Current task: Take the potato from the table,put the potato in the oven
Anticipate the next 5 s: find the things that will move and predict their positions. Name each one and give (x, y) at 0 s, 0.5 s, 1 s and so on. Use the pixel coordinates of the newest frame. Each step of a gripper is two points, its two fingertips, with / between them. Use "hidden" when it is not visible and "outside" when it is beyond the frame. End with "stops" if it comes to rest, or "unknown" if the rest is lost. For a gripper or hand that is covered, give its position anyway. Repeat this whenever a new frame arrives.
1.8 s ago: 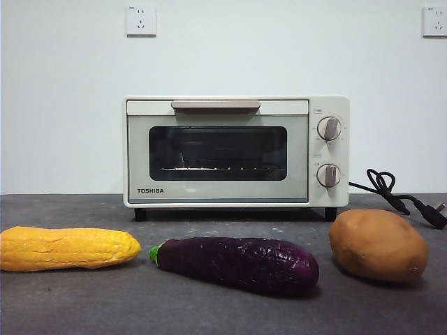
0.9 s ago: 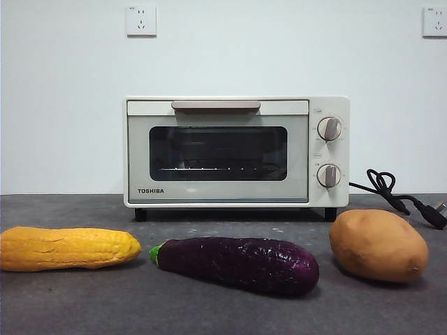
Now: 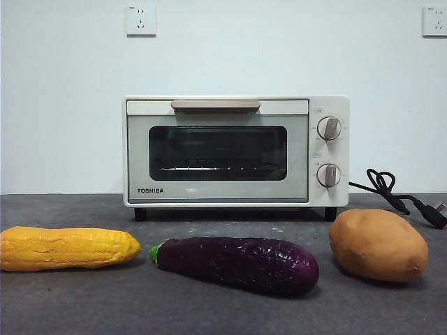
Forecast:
brown potato: (378, 246) (378, 246) (378, 246) (378, 246) (378, 246) (378, 246) (378, 246) (378, 246) (380, 241) (346, 198) (254, 147)
oven door with glass window: (218, 151) (218, 151) (218, 151) (218, 152) (216, 170) (214, 209) stops
left gripper: outside outside (198, 87)/(201, 84) (209, 106)/(212, 103) (209, 131)/(212, 128) (193, 161)/(197, 158) outside outside outside outside outside
right gripper: outside outside outside outside outside outside outside (345, 160)/(422, 180) (340, 239)/(419, 239) (311, 199)/(373, 200) (229, 141)/(278, 156)

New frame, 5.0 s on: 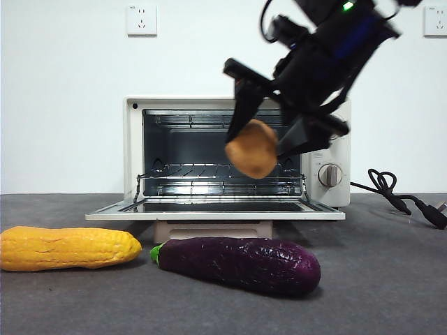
brown potato: (252, 149) (259, 149) (261, 153) (261, 155) (261, 155) (261, 155) (261, 155) (261, 152) (259, 150) (255, 150) (254, 150)
oven door with glass window: (214, 211) (214, 211) (214, 211) (214, 211) (214, 211) (214, 211) (214, 211) (216, 203) (217, 173) (217, 151) (218, 151)
left gripper: outside outside outside outside (67, 32)/(71, 28) (84, 147)/(88, 143) (98, 216)/(102, 212) (108, 221)/(112, 216) (126, 181)/(129, 177) (132, 127)/(134, 122) (118, 82)/(121, 77)
right gripper: (227, 142)/(275, 158) (238, 142)/(277, 160) (239, 142)/(284, 166) (252, 106)/(309, 133) (294, 27)/(367, 60) outside outside outside outside outside outside

